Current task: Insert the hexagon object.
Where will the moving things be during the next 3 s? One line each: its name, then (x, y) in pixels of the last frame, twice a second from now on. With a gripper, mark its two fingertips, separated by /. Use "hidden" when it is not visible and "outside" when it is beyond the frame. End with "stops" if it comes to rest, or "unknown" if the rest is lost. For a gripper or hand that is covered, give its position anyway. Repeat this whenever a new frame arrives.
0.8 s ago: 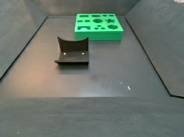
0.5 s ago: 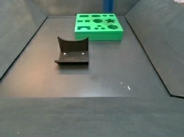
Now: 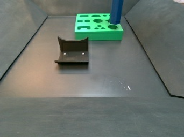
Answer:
blue hexagonal peg: (116, 10) (116, 12) (116, 13) (115, 13) (114, 13) (115, 13) (116, 14)
robot gripper: outside outside (112, 2)/(125, 3) (110, 4)/(123, 4) (109, 6)/(121, 7) (110, 9)/(122, 10) (111, 11)/(122, 12)

